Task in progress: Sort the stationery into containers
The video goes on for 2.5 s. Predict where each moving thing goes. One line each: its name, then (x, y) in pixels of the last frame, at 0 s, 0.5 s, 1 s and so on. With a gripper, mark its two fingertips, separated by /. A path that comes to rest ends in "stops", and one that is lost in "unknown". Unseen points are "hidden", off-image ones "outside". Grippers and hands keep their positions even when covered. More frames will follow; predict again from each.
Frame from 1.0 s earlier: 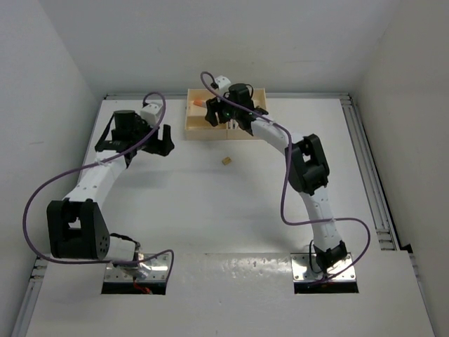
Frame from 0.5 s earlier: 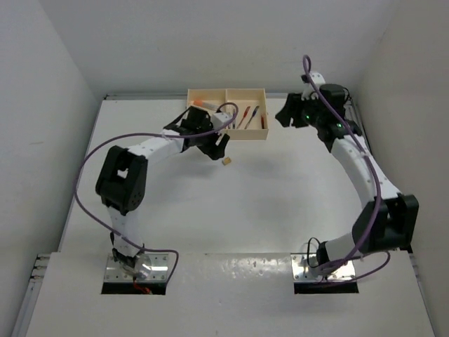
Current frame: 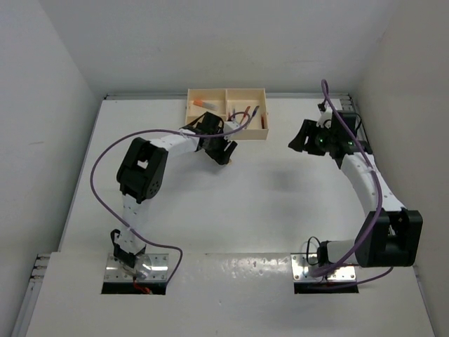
small tan eraser: (227, 161) hidden hidden hidden (201, 126) hidden
robot's left gripper: (219, 154)/(228, 163) (228, 159)/(231, 163) (214, 115)/(217, 118) (201, 107)/(204, 109) (202, 119)/(206, 121) (189, 106)/(207, 114)

